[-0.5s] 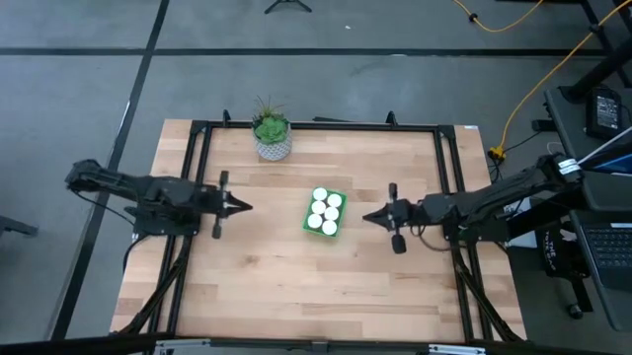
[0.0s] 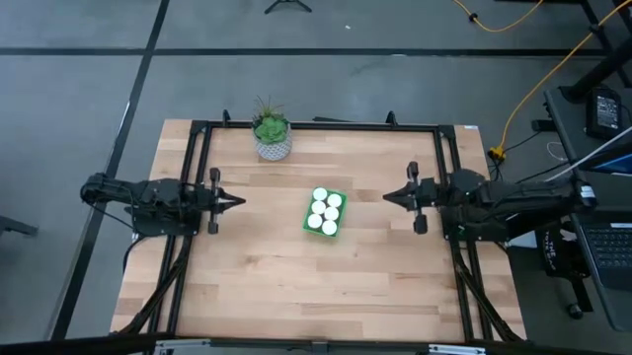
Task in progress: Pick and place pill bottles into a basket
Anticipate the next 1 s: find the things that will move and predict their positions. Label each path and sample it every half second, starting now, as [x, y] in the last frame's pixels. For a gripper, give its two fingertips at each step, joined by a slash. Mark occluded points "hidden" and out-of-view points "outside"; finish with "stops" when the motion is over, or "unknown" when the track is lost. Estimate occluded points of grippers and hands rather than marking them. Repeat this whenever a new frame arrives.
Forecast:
robot's right gripper: [382, 198]/[382, 198] [392, 201]/[392, 201] [395, 202]/[395, 202]

